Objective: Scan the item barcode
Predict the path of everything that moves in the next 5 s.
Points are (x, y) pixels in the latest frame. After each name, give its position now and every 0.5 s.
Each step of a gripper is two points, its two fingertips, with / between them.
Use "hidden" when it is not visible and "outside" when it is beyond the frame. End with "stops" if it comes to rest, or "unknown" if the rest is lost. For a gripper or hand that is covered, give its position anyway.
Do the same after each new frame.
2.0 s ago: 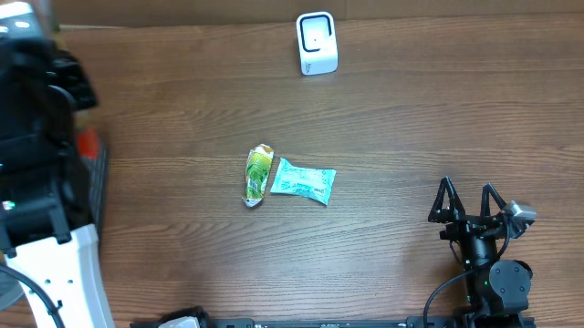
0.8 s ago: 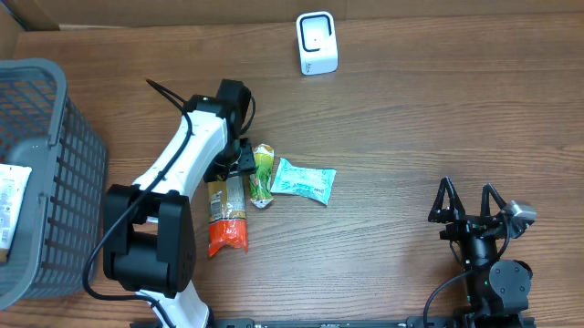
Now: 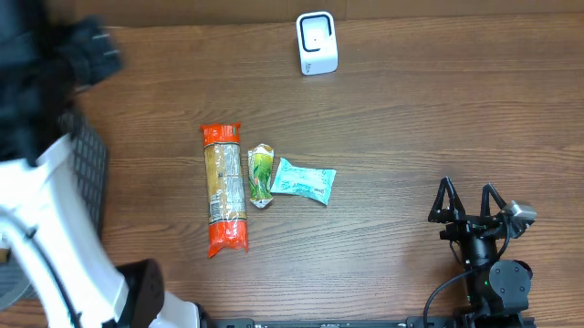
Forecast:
white tube with gold cap: (6, 211) (6, 211) (6, 211) (6, 211) (6, 211) hidden hidden hidden hidden (237, 84) (349, 138)
robot's left gripper: (42, 77)/(88, 48) outside outside outside/(16, 178) outside/(18, 204) outside/(33, 215) (17, 218)/(18, 217) outside outside (258, 98)/(258, 98) (352, 144)/(353, 144)

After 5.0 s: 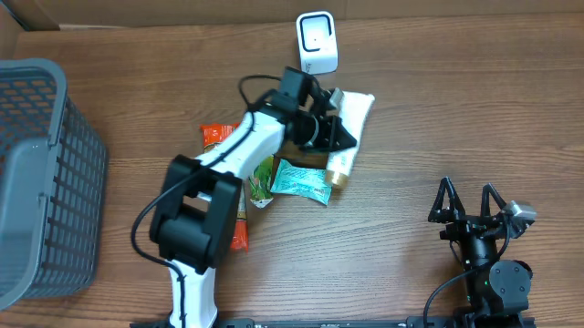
white tube with gold cap: (349, 138) (371, 166) (374, 171) stops
robot's left gripper: (352, 144)/(353, 144) (364, 164)/(383, 165) (343, 143)/(366, 143) (241, 106)/(283, 112) (172, 110)/(230, 118) (175, 110)/(231, 124) stops
robot's right gripper: (444, 179)/(485, 185) (444, 179)/(485, 185) (444, 179)/(485, 185) (444, 179)/(485, 185) (444, 179)/(485, 185) (444, 179)/(485, 185) (444, 179)/(485, 185) (444, 179)/(485, 185) (450, 178)/(491, 186) (433, 180)/(476, 180) (422, 147)/(470, 148)

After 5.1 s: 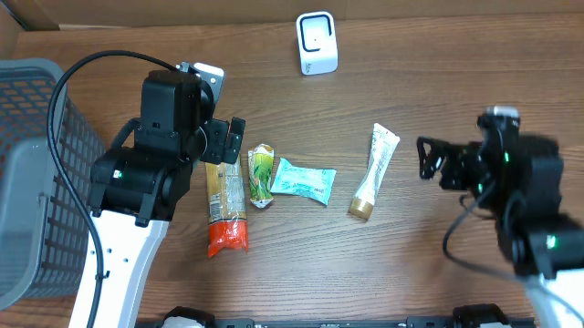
white tube with gold cap: (374, 171) (374, 171) (374, 171) (376, 175) (374, 180) (374, 180) (374, 180) (373, 180) (367, 153) (360, 126) (354, 87)
robot's right gripper: (418, 141)/(466, 143) (401, 125)/(445, 130) (372, 127)/(409, 130) (396, 152)/(434, 159) (411, 172)/(449, 179) (382, 160)/(418, 158) (372, 181)/(403, 174) (368, 194)/(389, 187) (366, 188)/(369, 188) (352, 148)/(355, 148) (360, 111)/(362, 111)

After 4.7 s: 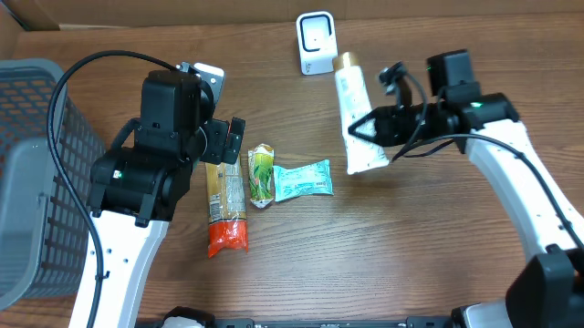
white tube with gold cap: (358, 115) (351, 69) (344, 32) (335, 32) (335, 35) (335, 36) (345, 54) (400, 96) (437, 129) (455, 153) (465, 168)
robot's right gripper: (351, 131)/(354, 130) (361, 97)/(363, 97) (334, 45)/(338, 44) (345, 39)/(348, 36) (350, 47)/(352, 44) (350, 47)/(352, 44) (347, 80)/(350, 77) (423, 90)/(427, 90) (444, 159)/(447, 160) (439, 169)/(456, 178) (371, 135)/(391, 139)

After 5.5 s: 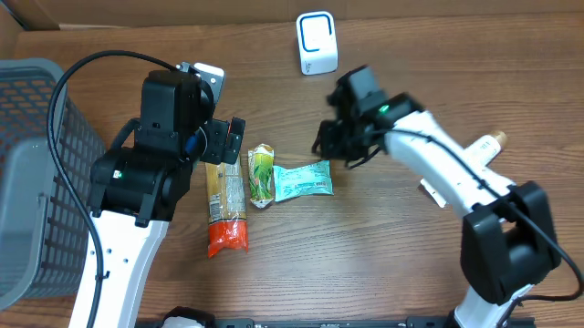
teal wipes packet: (303, 180) (303, 180) (303, 180) (303, 183) (313, 188) (318, 189) (318, 190) (328, 178) (340, 162) (344, 157) (345, 159)
robot's right gripper: (312, 155)/(321, 156) (312, 191)/(313, 191) (308, 177)/(308, 177) (307, 183)/(307, 183) (331, 168)/(331, 168) (341, 161)/(342, 161) (324, 195)/(325, 195) (346, 171)/(346, 171) (344, 160)/(344, 160) (312, 155)/(315, 155) (329, 182)/(334, 182)

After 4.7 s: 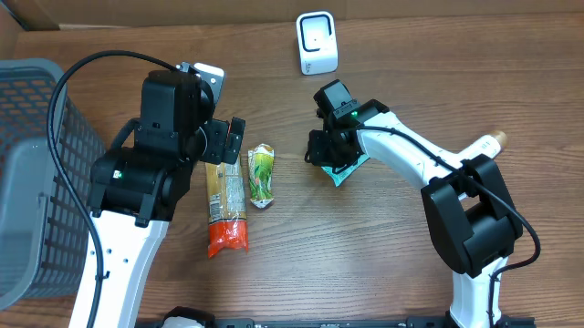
teal wipes packet: (343, 157) (347, 160) (344, 160) (342, 159) (339, 159) (339, 159) (339, 133) (347, 95) (351, 42) (336, 20) (326, 22)
robot's right gripper: (314, 161)/(319, 162) (351, 186)/(356, 186) (364, 155)/(387, 156) (349, 160)/(373, 166) (346, 164)/(366, 168) (351, 172)/(351, 172) (356, 133)/(356, 133) (368, 107)/(368, 107) (364, 35)/(364, 35) (341, 16)/(341, 16) (337, 17)/(337, 17)

